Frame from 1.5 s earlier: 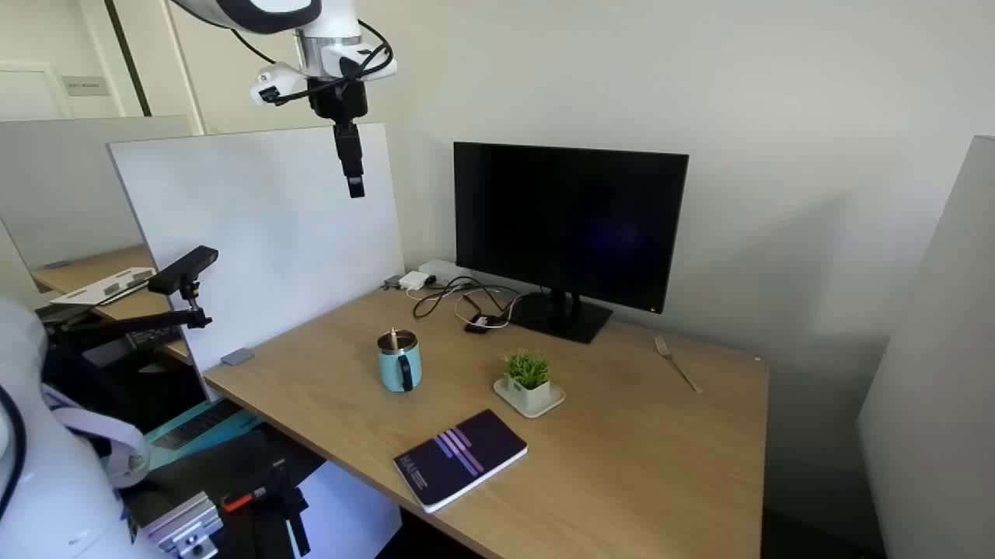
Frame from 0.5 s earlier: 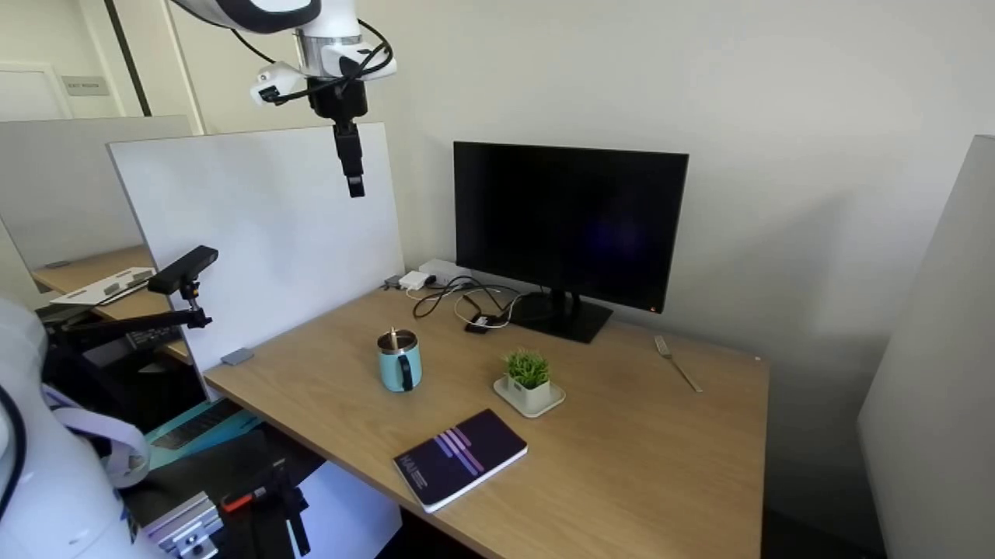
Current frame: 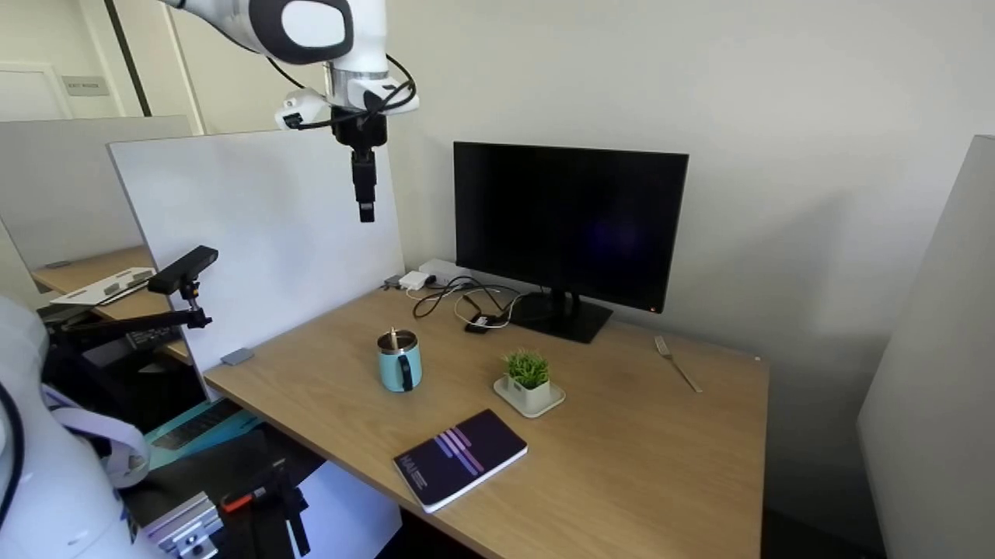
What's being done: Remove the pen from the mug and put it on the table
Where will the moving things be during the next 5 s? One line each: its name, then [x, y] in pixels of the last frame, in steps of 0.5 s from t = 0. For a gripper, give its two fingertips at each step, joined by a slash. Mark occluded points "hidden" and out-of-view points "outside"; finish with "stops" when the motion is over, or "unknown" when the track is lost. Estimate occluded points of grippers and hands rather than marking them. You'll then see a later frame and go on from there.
gripper: [371, 221]/[369, 200] [384, 268]/[391, 247] [387, 288]/[399, 268] [396, 297]/[410, 277] [397, 306]/[412, 286] [394, 321]/[410, 301] [392, 327]/[408, 308] [391, 327]/[405, 311] [388, 332]/[402, 318] stops

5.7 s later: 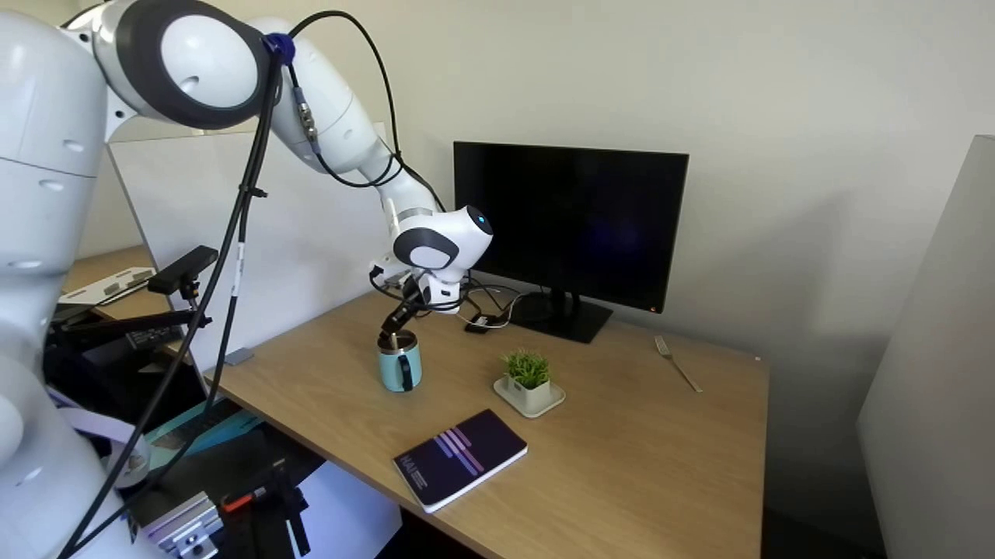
yellow pen: [396, 354] [396, 354] [396, 354] [396, 354] [395, 353] [393, 353] [396, 344] [404, 312] [411, 290] [419, 306] [430, 332]
gripper: [385, 340]/[396, 330] [383, 343]/[394, 332] [384, 343]/[395, 333] [386, 343]/[396, 334] [383, 348]/[394, 339] [385, 347]/[390, 343] [387, 344]/[390, 341] [400, 304]/[403, 302] [397, 280]/[399, 277] [399, 299]/[401, 296] [409, 331]/[411, 328]

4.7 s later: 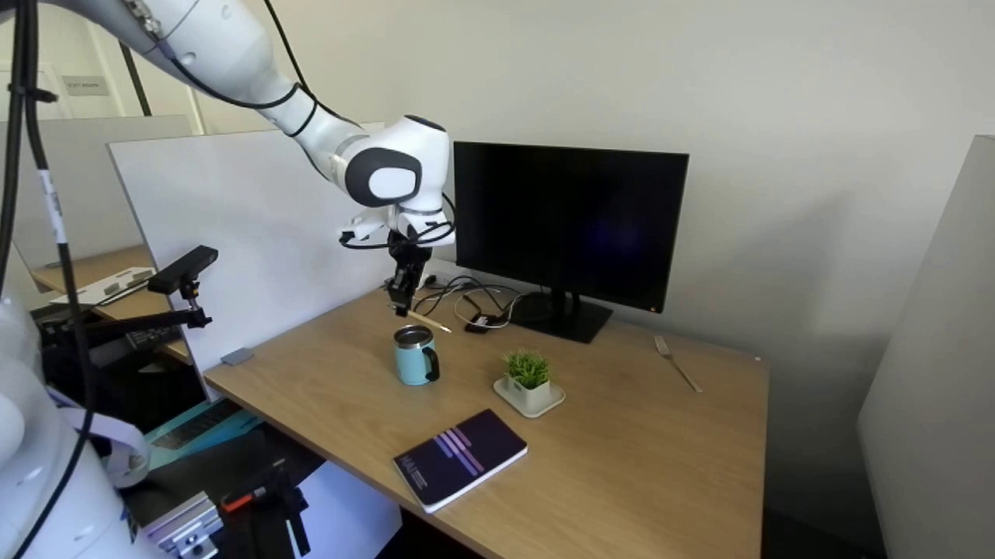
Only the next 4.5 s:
yellow pen: [424, 320] [435, 343] [456, 370] [470, 401] [473, 420] [476, 426] [480, 430] stops
gripper: [403, 315]/[405, 312] [413, 342]/[414, 338] [429, 363]/[431, 359] [455, 403]/[456, 398] [450, 419]/[451, 415] [458, 426]/[459, 421] [463, 432]/[467, 417] [461, 415]/[468, 384] [414, 319]/[410, 288] [367, 303]/[355, 276]

